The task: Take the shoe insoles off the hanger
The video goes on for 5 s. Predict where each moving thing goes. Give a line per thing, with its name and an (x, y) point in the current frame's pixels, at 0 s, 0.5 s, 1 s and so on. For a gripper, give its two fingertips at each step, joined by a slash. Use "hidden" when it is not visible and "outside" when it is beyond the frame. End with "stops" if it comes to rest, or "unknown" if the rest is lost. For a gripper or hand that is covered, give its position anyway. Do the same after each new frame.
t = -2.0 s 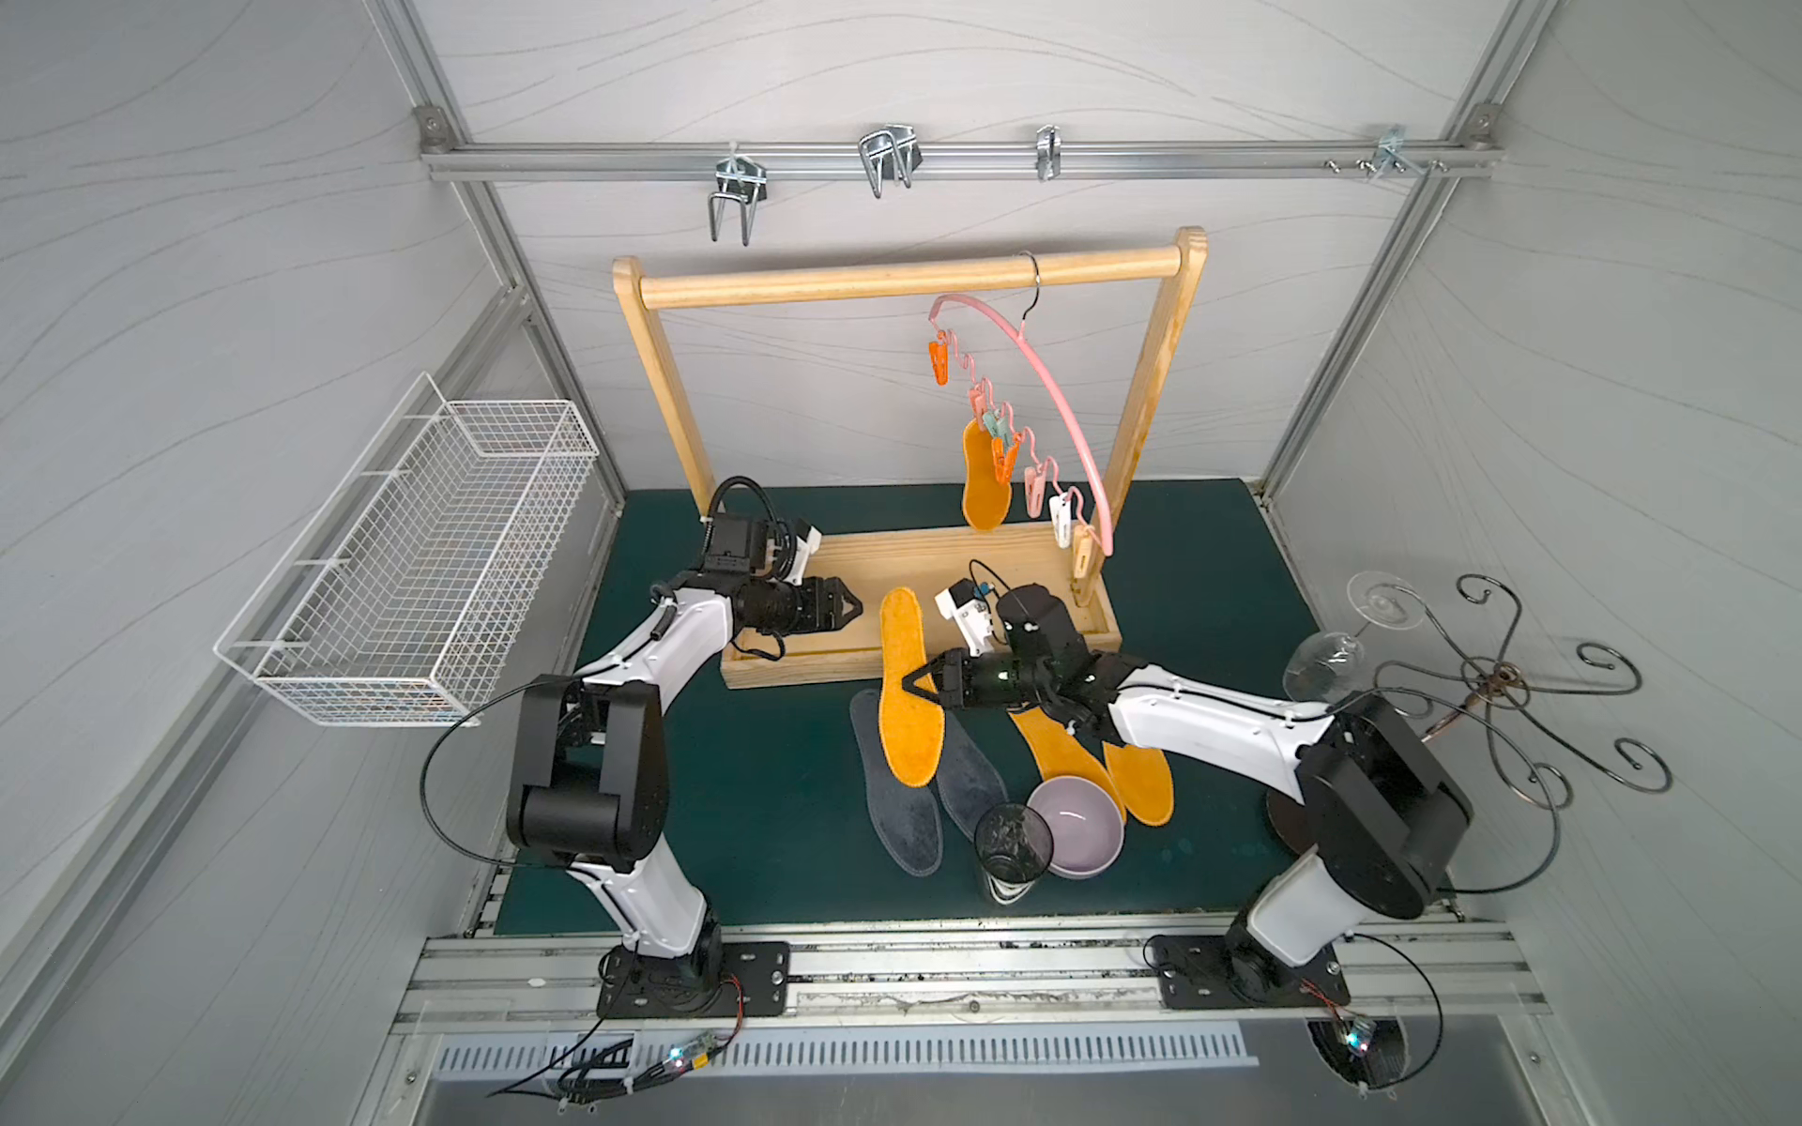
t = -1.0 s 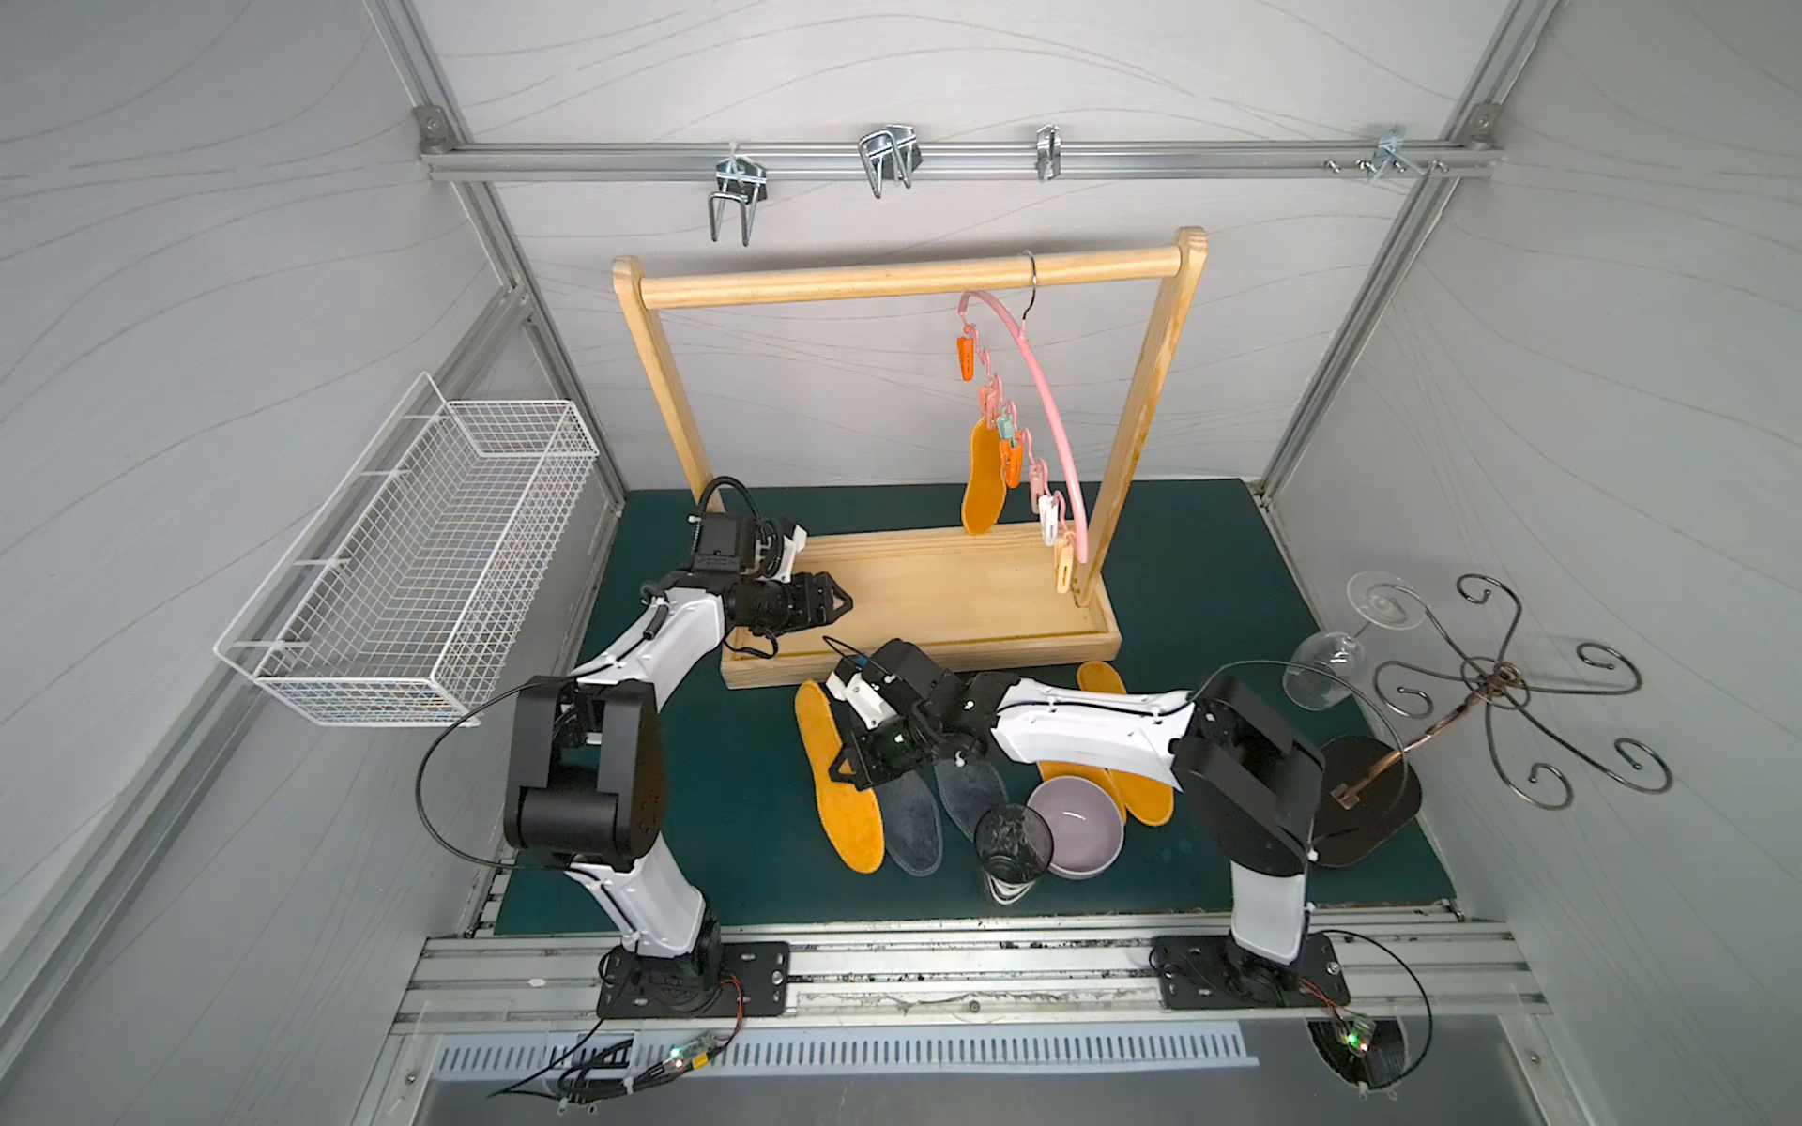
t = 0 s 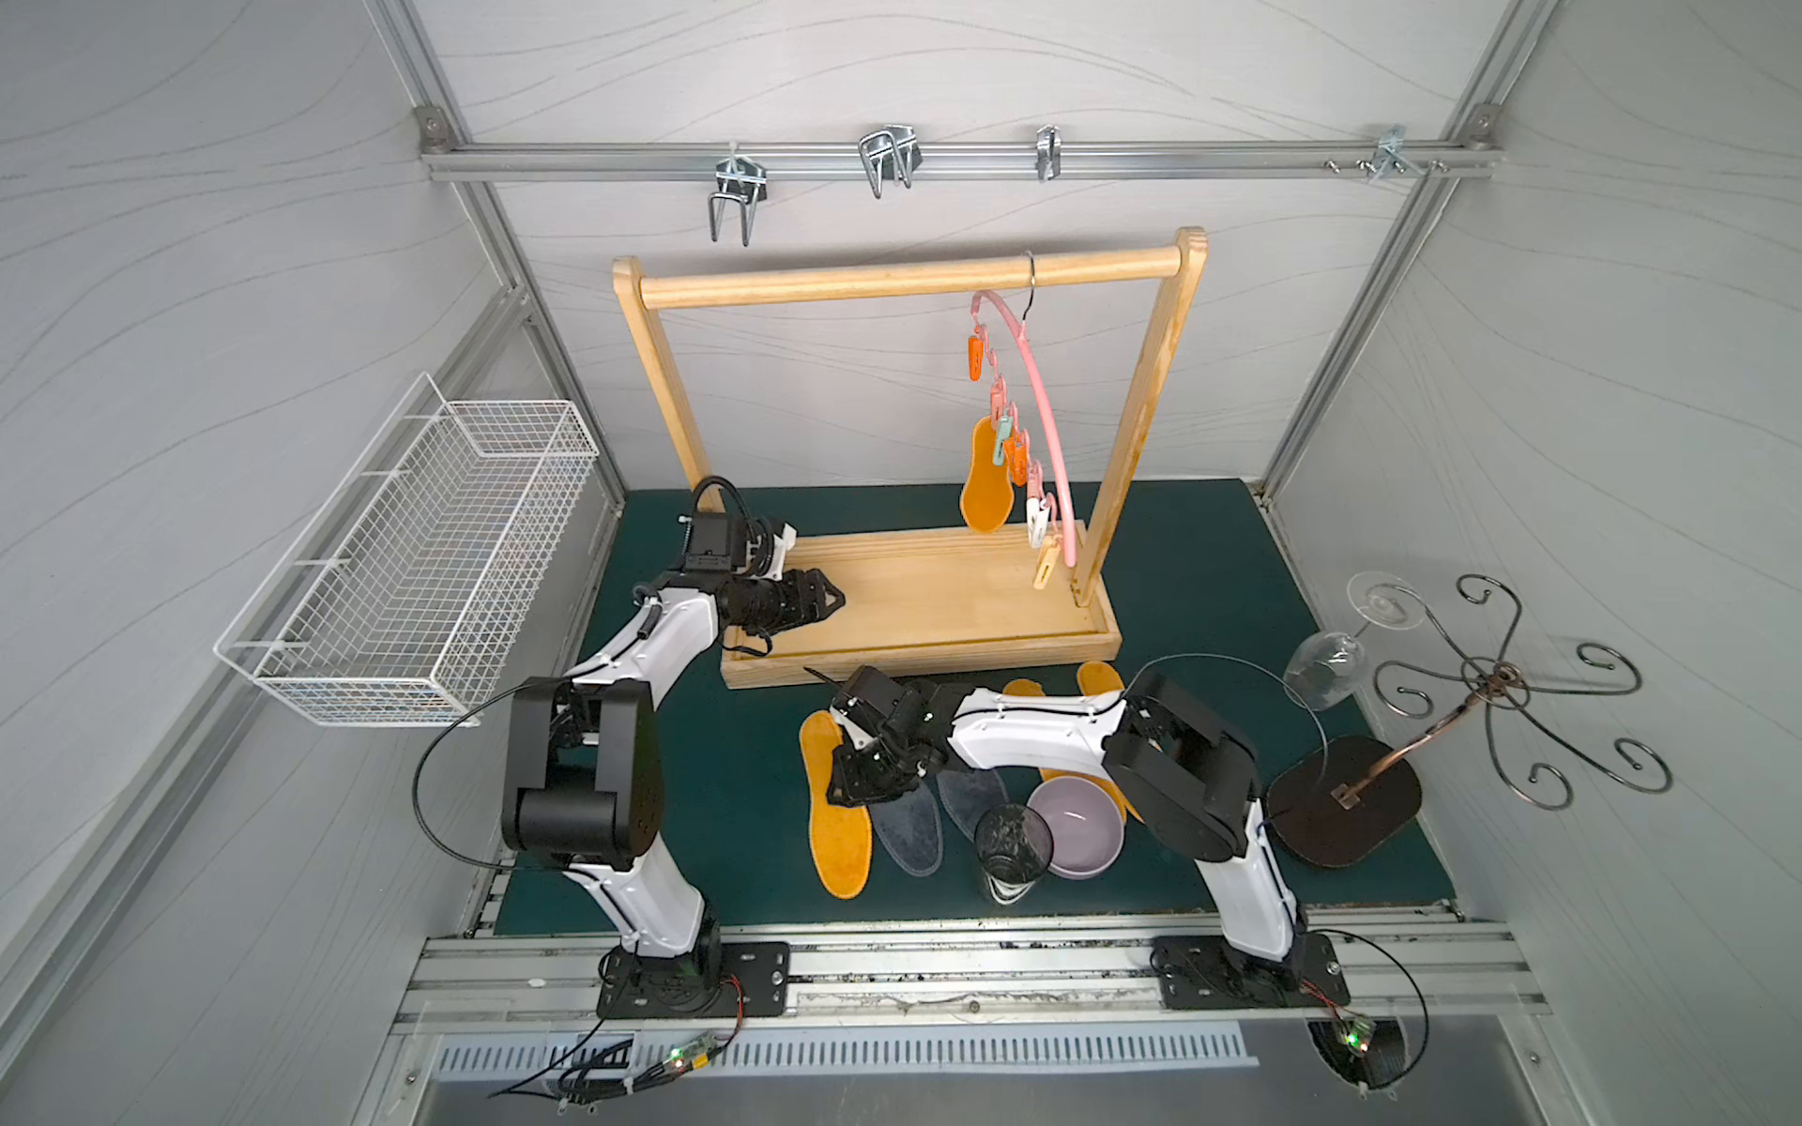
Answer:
robot's left gripper: (805, 611)/(842, 599) (806, 610)/(842, 598) (809, 613)/(843, 600) (811, 612)/(844, 600) (814, 611)/(846, 598) (821, 612)/(853, 600) (855, 618)/(889, 615) (888, 563)/(920, 577) (910, 495)/(939, 518) (949, 493)/(975, 516) (986, 486)/(998, 494)
robot's right gripper: (828, 801)/(847, 798) (831, 798)/(859, 791) (834, 767)/(873, 752) (889, 738)/(930, 714) (970, 683)/(1028, 660) (1058, 652)/(1116, 656) (1081, 679)/(1142, 669) (1100, 668)/(1165, 659) (1117, 664)/(1184, 655) (1113, 669)/(1178, 663) (1128, 665)/(1193, 660)

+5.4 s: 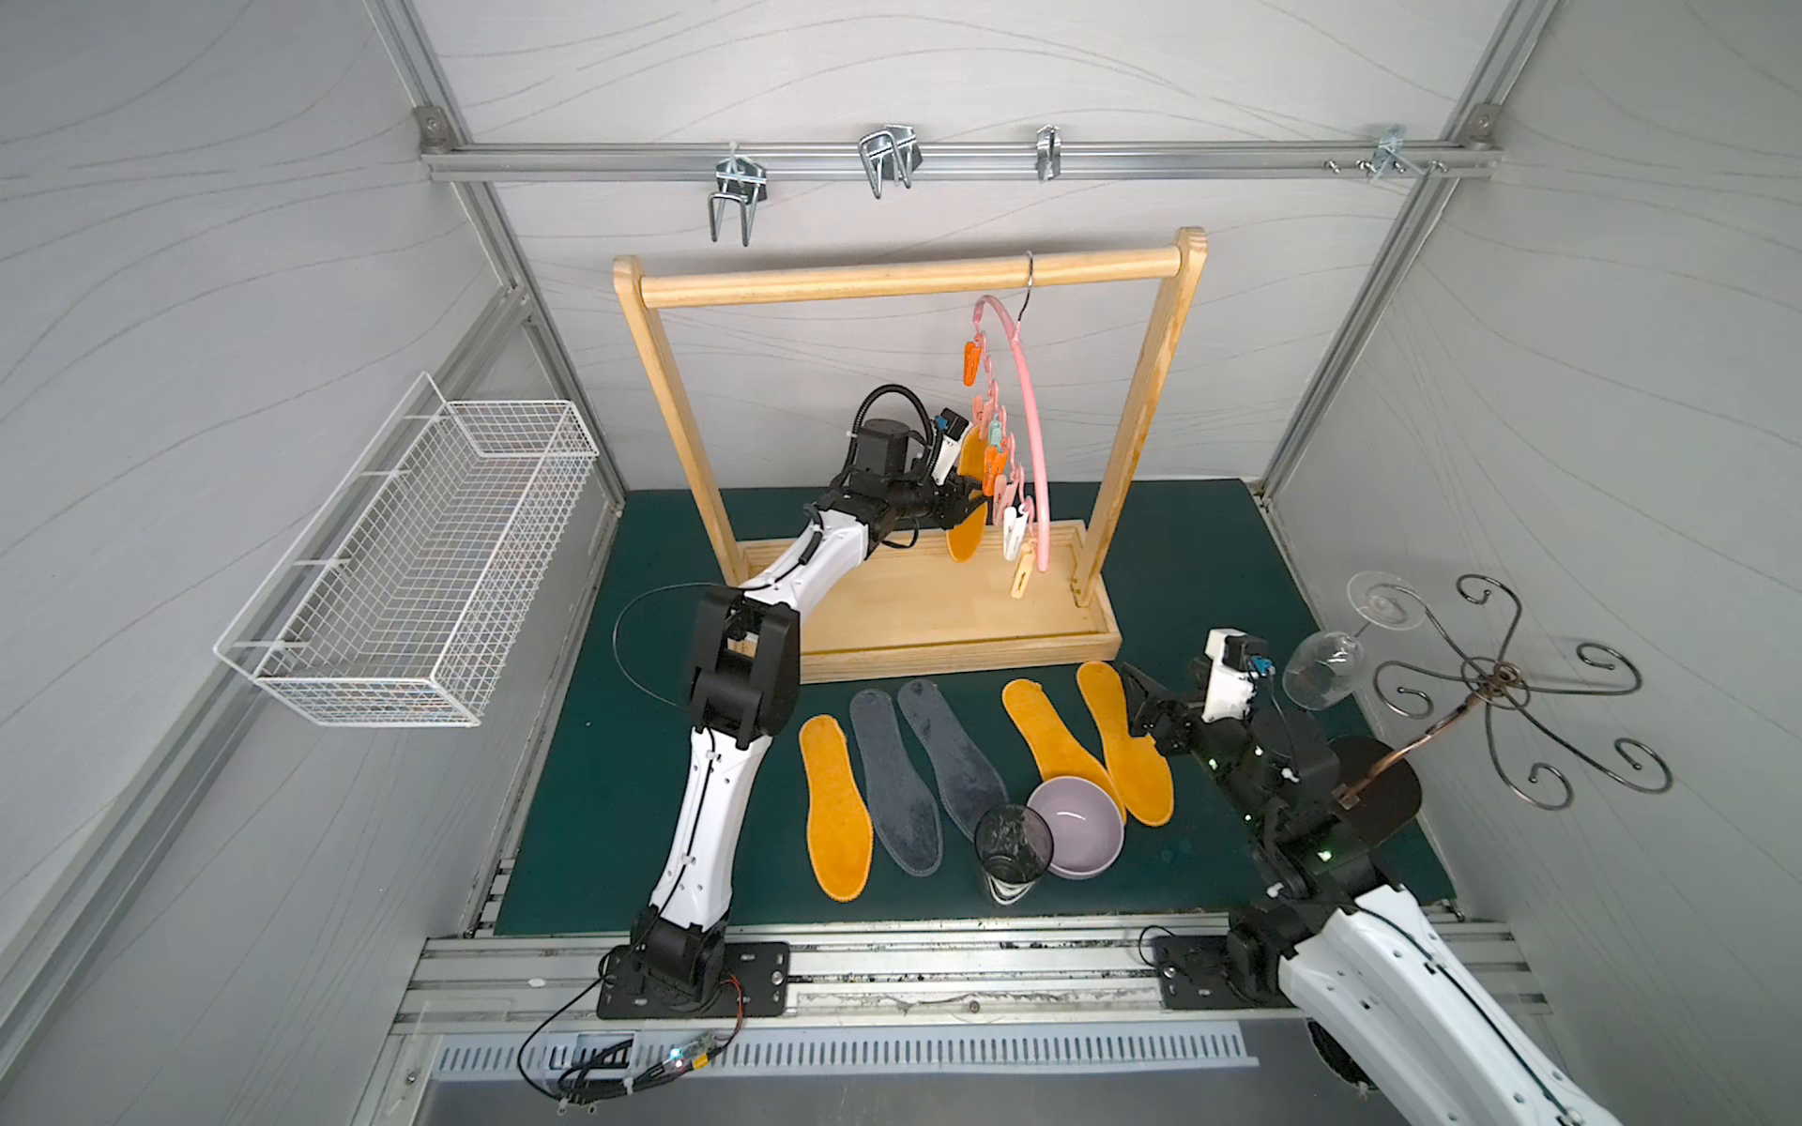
yellow insole: (971, 493) (951, 508) (933, 525) (921, 544) (909, 553) (897, 558) (893, 563) (893, 566) (892, 569) (891, 577) (890, 584)
pink clip hanger: (1014, 428) (1004, 419) (996, 412) (990, 416) (980, 416) (968, 414) (960, 415) (955, 417) (953, 424) (955, 442) (959, 458)
robot's left gripper: (982, 481)/(996, 491) (982, 504)/(983, 505) (959, 526)/(960, 527) (948, 544)/(949, 545) (924, 551)/(925, 552) (916, 556)/(917, 556) (915, 564)/(916, 564) stops
robot's right gripper: (1125, 668)/(1190, 665) (1118, 673)/(1182, 667) (1094, 649)/(1153, 634) (1053, 629)/(1094, 601) (988, 586)/(1005, 556) (932, 525)/(958, 513) (906, 475)/(932, 477) (888, 455)/(914, 459) (902, 441)/(917, 447) (901, 452)/(909, 455) (903, 474)/(911, 476)

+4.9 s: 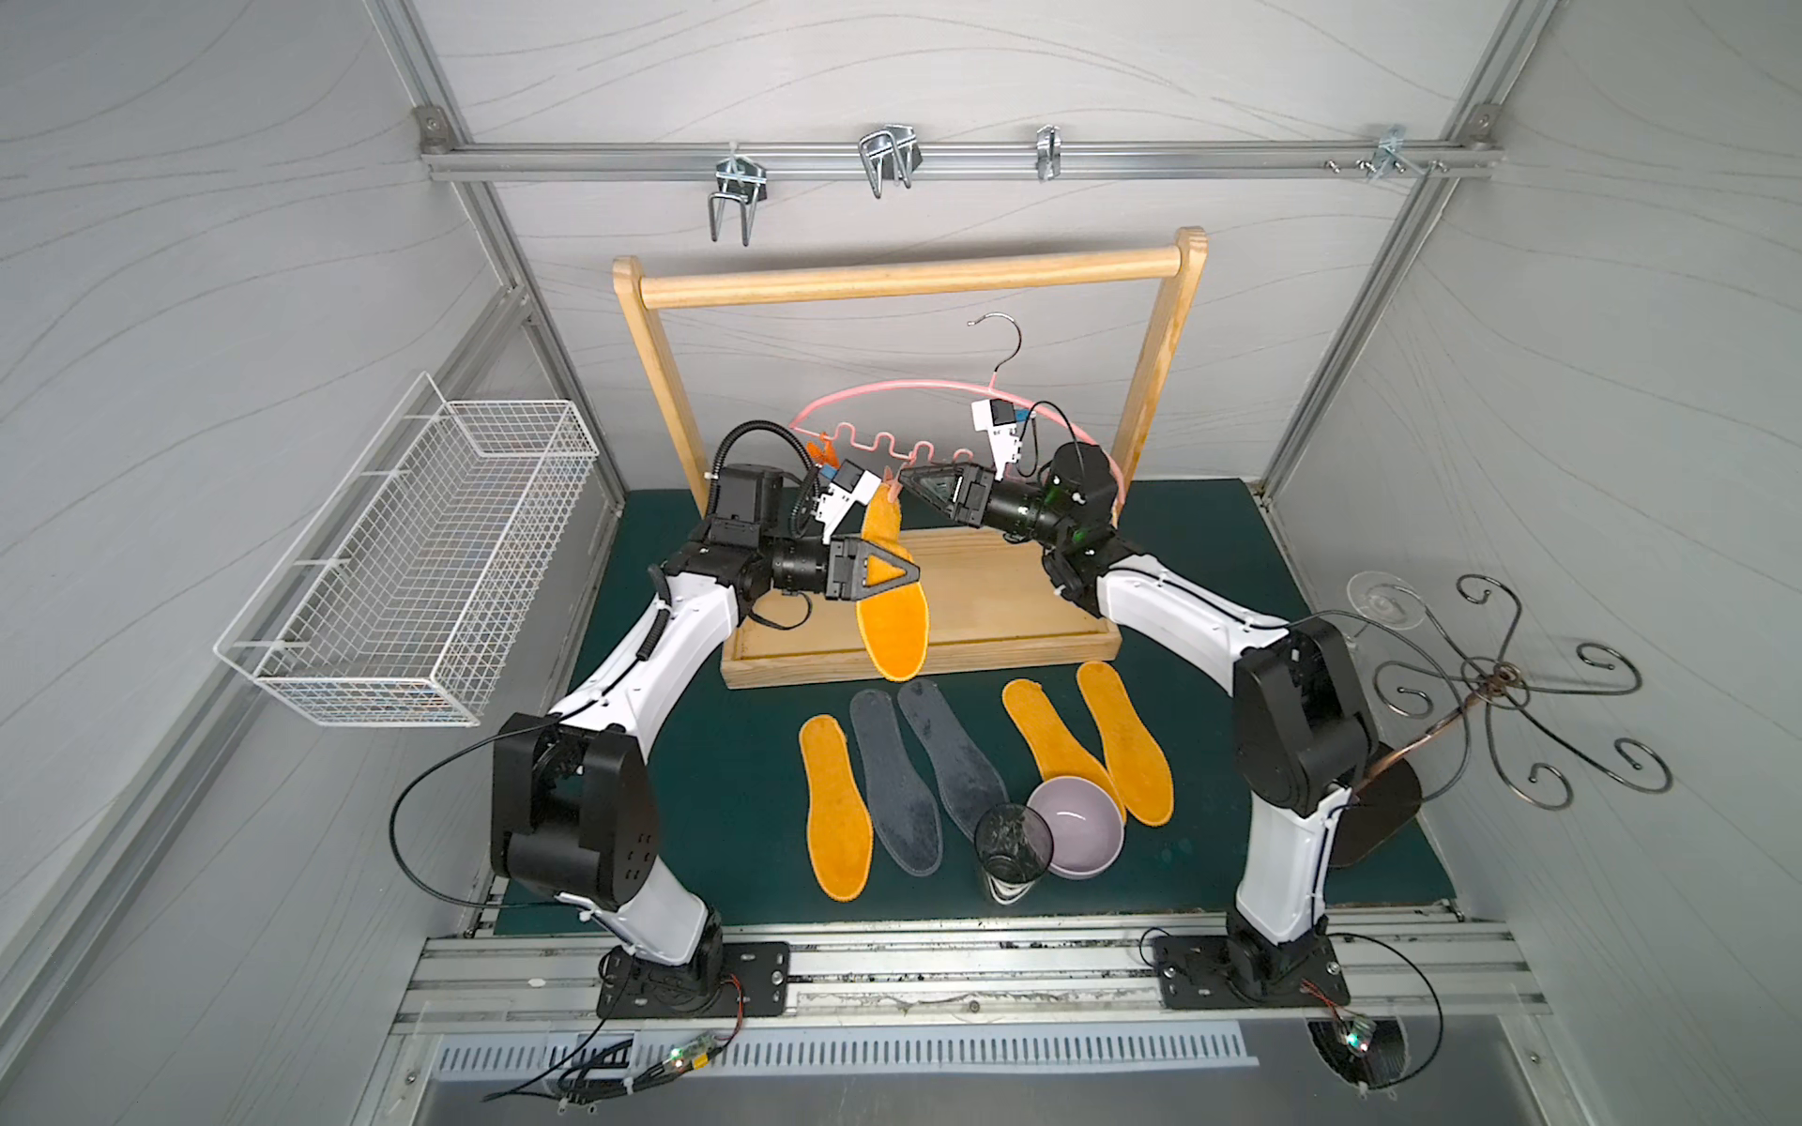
yellow insole: (890, 583) (888, 584) (887, 579) (889, 556) (896, 513) (914, 473) (926, 467) (935, 470) (929, 478) (923, 486) (918, 492)
pink clip hanger: (957, 456) (969, 457) (986, 448) (1001, 420) (1011, 383) (1041, 355) (1059, 355) (1070, 372) (1051, 386) (1032, 400) (1016, 412)
robot's left gripper: (916, 572)/(917, 573) (912, 576)/(913, 577) (911, 575)/(912, 575) (912, 554)/(913, 555) (920, 502)/(920, 503) (936, 456)/(937, 457) (948, 457)/(949, 457) (956, 457)/(957, 458) (957, 463)/(958, 463) (950, 488)/(951, 488) (939, 484)/(940, 484)
robot's right gripper: (903, 473)/(911, 475) (903, 474)/(912, 475) (910, 464)/(919, 463) (916, 443)/(931, 444) (935, 401)/(961, 409) (957, 367)/(988, 380) (956, 379)/(989, 391) (959, 379)/(993, 391) (954, 396)/(990, 408) (942, 439)/(979, 448) (934, 480)/(967, 479)

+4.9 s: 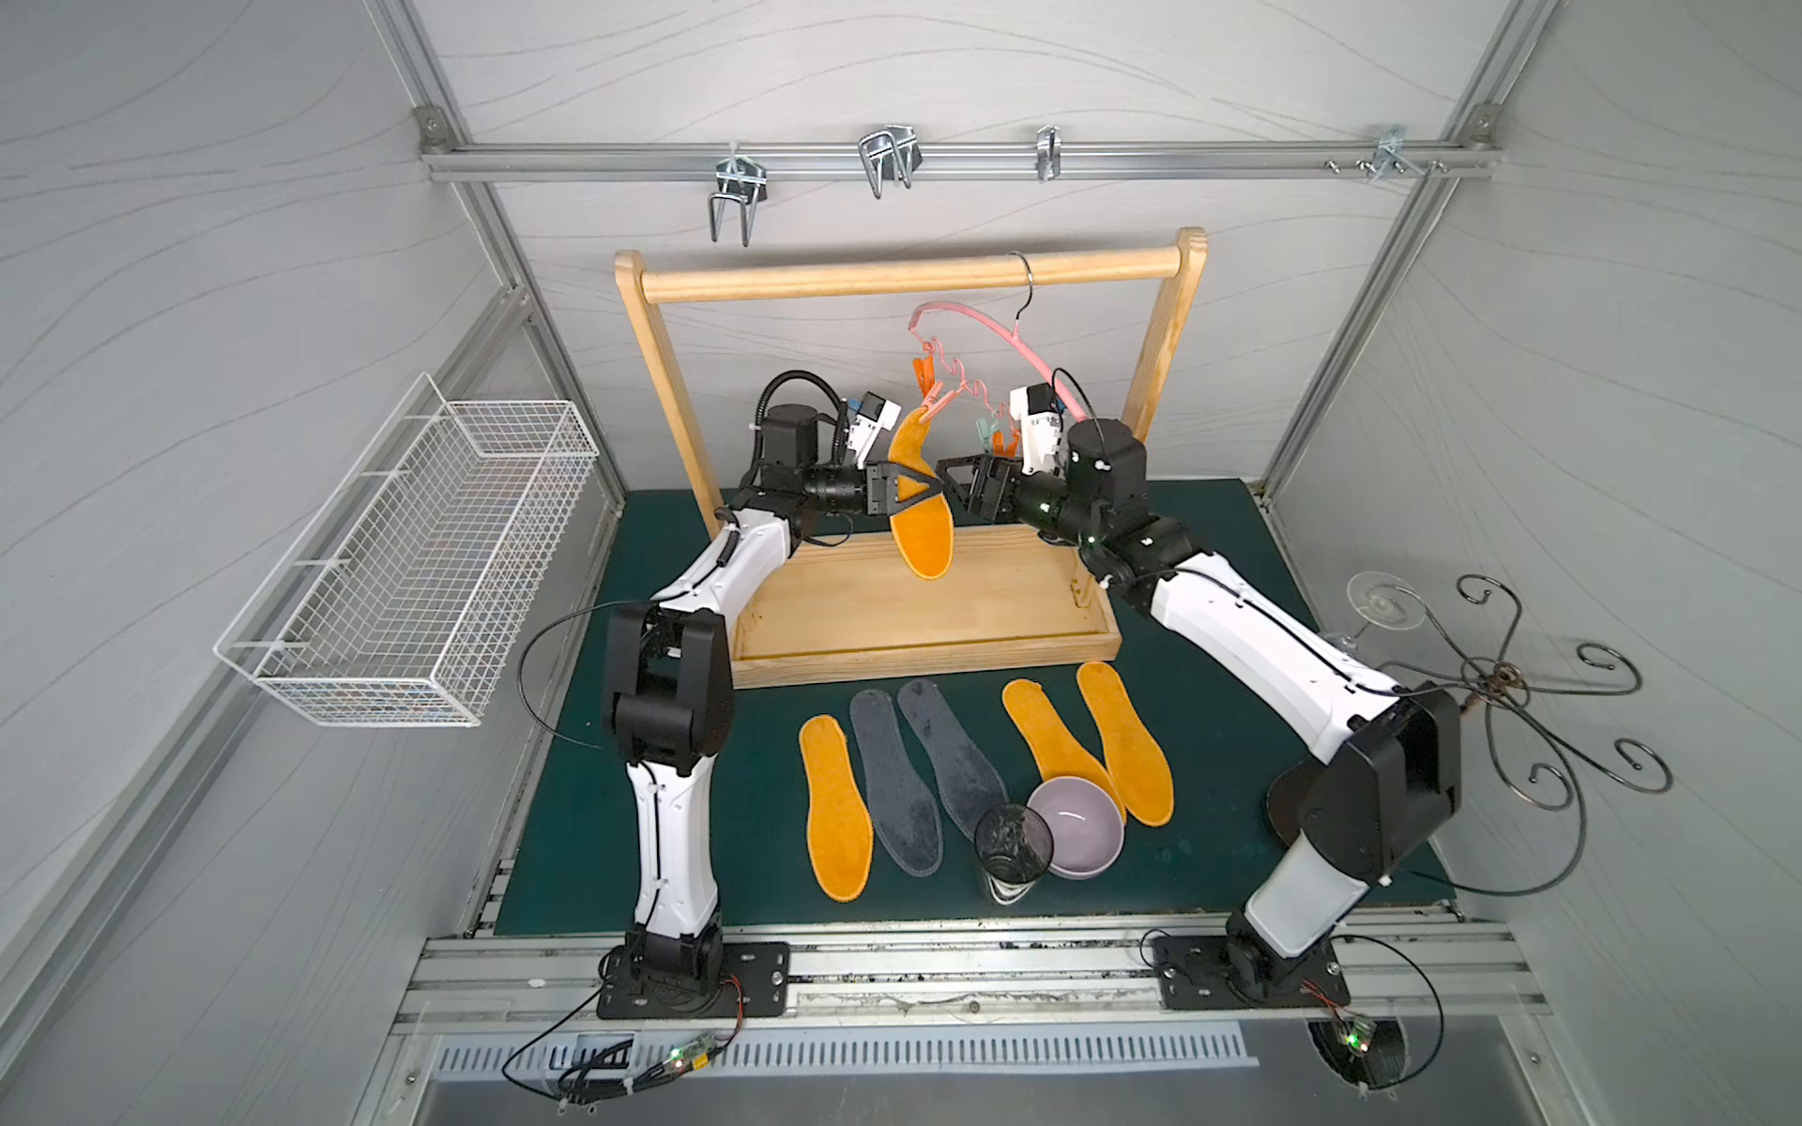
yellow insole: (918, 493) (917, 491) (915, 490) (920, 495) (926, 501) (937, 499) (948, 506) (971, 518) (997, 529) stops
pink clip hanger: (1017, 411) (1013, 414) (1009, 416) (1009, 418) (1011, 419) (1014, 424) (1013, 433) (1012, 443) (1031, 448) stops
robot's left gripper: (940, 485)/(941, 485) (937, 482)/(938, 482) (937, 482)/(938, 482) (943, 483)/(943, 483) (948, 494)/(949, 494) (961, 495)/(961, 495) (975, 502)/(976, 502) (995, 510)/(995, 510) (1029, 526)/(1029, 526) stops
robot's right gripper: (938, 466)/(972, 468) (904, 568)/(926, 534) (944, 728)/(928, 653) (1098, 622)/(1115, 584) (1151, 503)/(1162, 497) (1090, 493)/(1101, 487) (1056, 457)/(1068, 448) (1030, 457)/(1044, 443) (1041, 442)/(1048, 430) (1057, 443)/(1064, 436) (1062, 434)/(1072, 430)

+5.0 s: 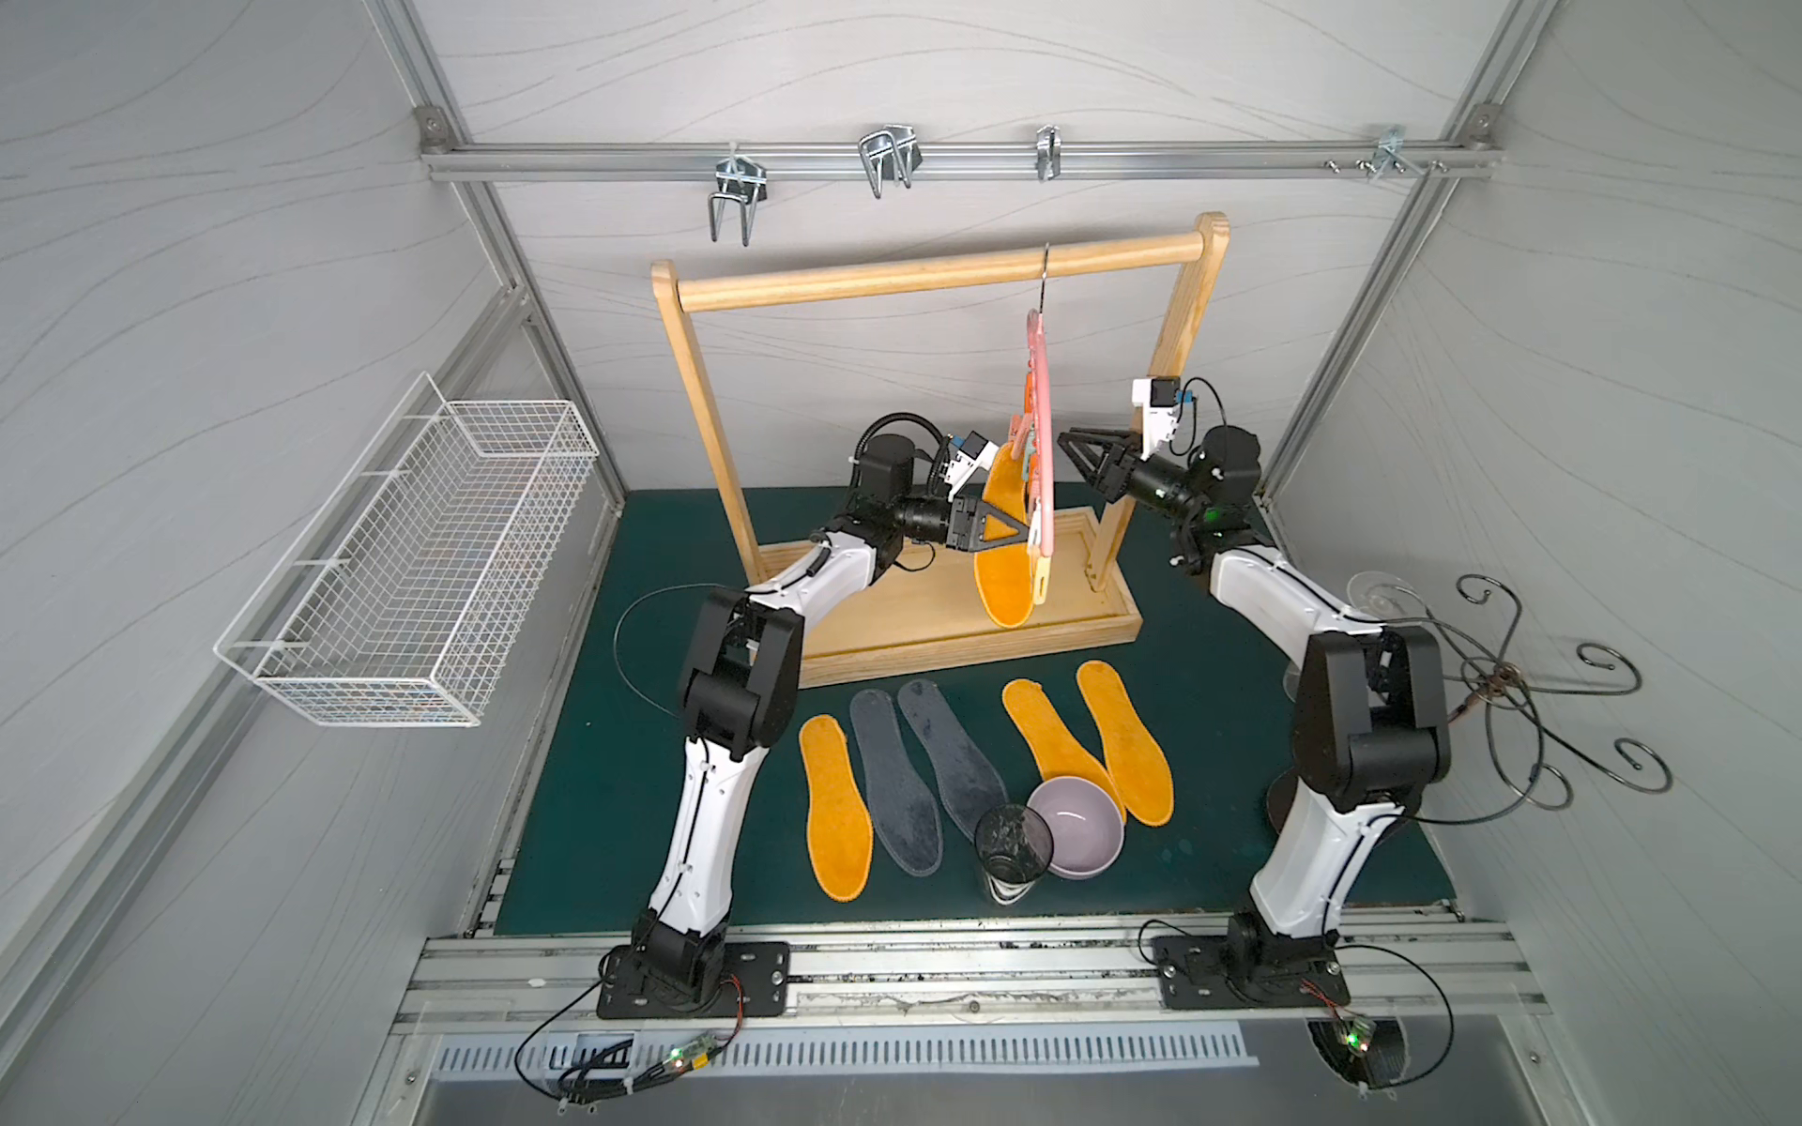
robot's right gripper: (1063, 435)/(1072, 431) (1035, 438)/(1042, 434) (1030, 433)/(1032, 427) (1024, 430)/(1021, 425) (1018, 430)/(1011, 428) stops

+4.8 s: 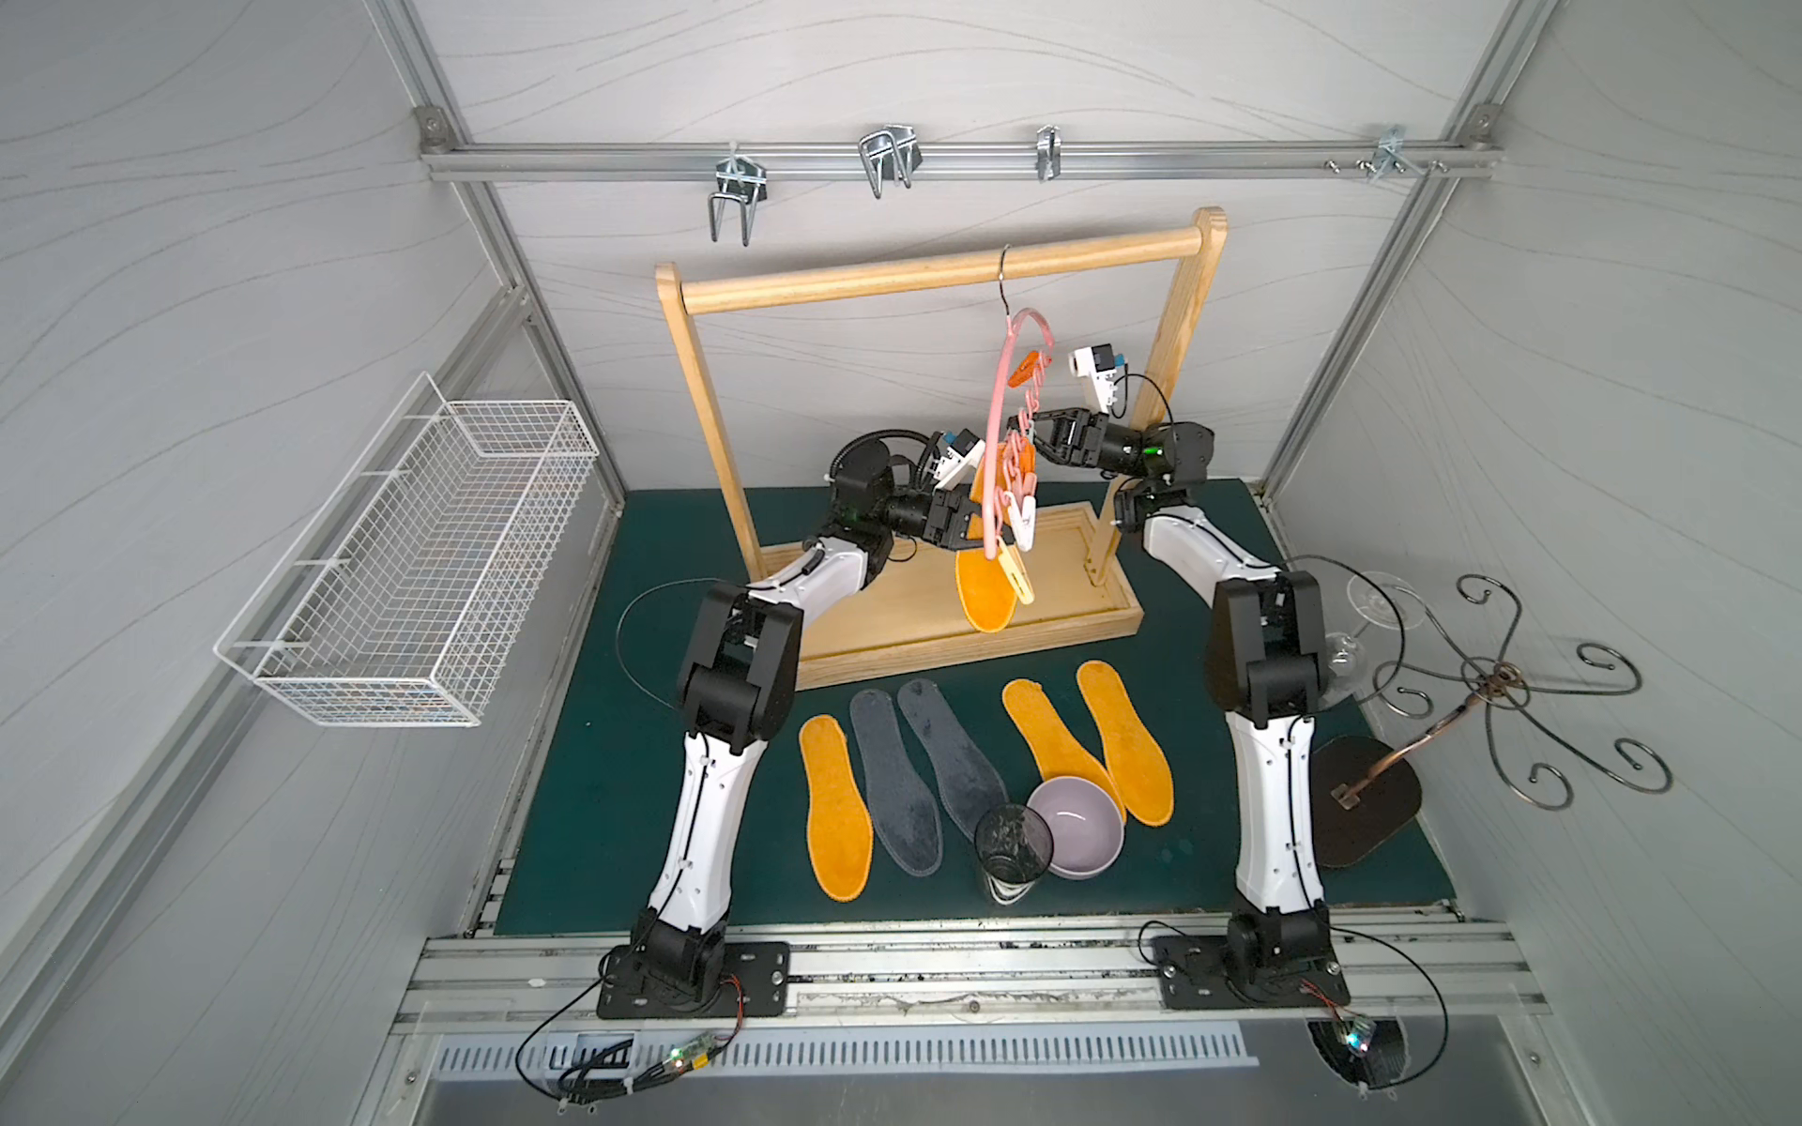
yellow insole: (986, 540) (975, 559) (954, 564) (923, 573) (891, 636) (846, 700) (793, 746) (758, 775) (752, 783) (751, 796) (755, 808)
pink clip hanger: (1017, 439) (1010, 433) (989, 422) (1006, 418) (1006, 411) (994, 409) stops
robot's left gripper: (1018, 537)/(1018, 536) (1007, 558)/(1007, 557) (972, 567)/(972, 566) (949, 567)/(949, 567) (920, 636)/(921, 637) (875, 703)/(876, 704) (802, 750)/(804, 752) (777, 763)/(781, 764) (761, 777)/(776, 779) (750, 783)/(761, 784) (744, 804)/(761, 807)
robot's right gripper: (1011, 421)/(1007, 422) (1012, 420)/(1008, 420) (1013, 441)/(1008, 443) (1033, 454)/(1031, 454) (1082, 477)/(1086, 471) (1124, 494)/(1136, 482) (1116, 539)/(1140, 512) (1080, 570)/(1108, 538) (1077, 573)/(1106, 542) stops

